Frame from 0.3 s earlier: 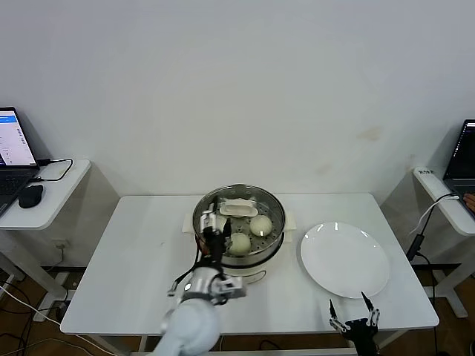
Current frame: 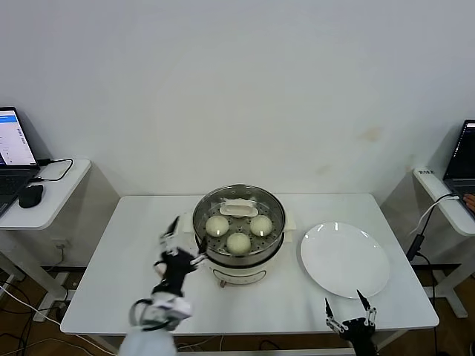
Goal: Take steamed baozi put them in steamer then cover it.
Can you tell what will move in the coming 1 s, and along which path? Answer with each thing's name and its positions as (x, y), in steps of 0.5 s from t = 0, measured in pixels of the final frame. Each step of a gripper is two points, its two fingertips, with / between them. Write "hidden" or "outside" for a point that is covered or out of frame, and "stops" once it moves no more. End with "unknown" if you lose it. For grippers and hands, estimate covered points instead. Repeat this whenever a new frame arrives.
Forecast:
robot's left gripper: (191, 212)/(215, 230) (135, 263)/(170, 266) (127, 292)/(161, 291)
robot's right gripper: (362, 293)/(331, 299) (358, 298)/(328, 305) (352, 303)/(321, 311)

